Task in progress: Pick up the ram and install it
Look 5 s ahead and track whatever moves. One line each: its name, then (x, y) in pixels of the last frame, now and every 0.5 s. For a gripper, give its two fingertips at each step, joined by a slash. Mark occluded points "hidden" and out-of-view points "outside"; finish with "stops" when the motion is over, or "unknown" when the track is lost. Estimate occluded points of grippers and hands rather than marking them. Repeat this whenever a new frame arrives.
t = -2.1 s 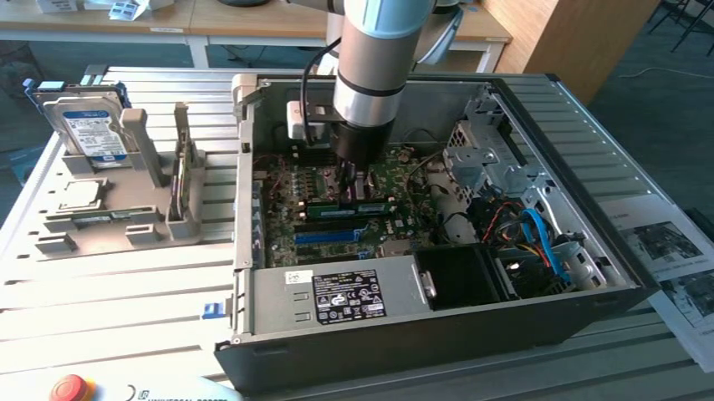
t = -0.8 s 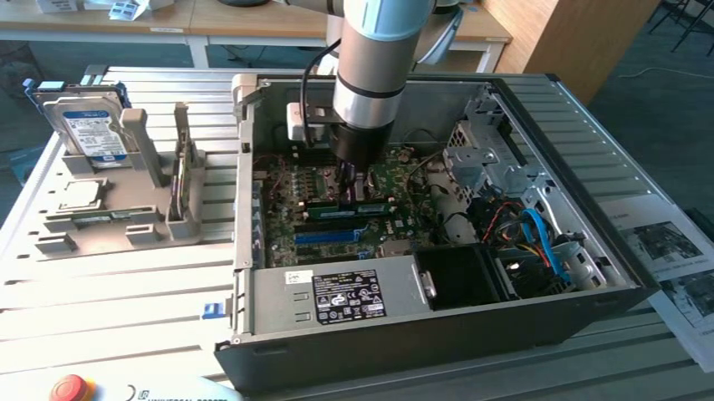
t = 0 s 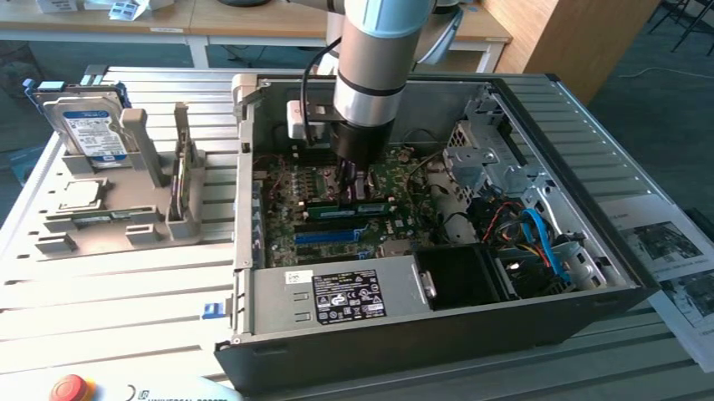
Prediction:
gripper: (344, 207)/(344, 207) (344, 205)/(344, 205) (344, 202)/(344, 202) (345, 199)/(345, 200) (345, 196)/(345, 197) (345, 193)/(345, 193) (345, 189)/(345, 189) (346, 184)/(346, 184) (346, 179)/(347, 179) (347, 174)/(347, 174) (348, 169)/(348, 170)

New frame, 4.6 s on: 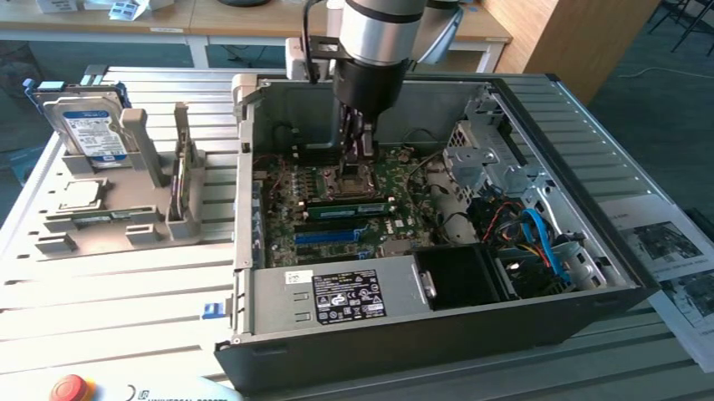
gripper: (347, 173)/(347, 173) (348, 169)/(348, 169) (348, 165)/(348, 165) (349, 160)/(349, 161) stops

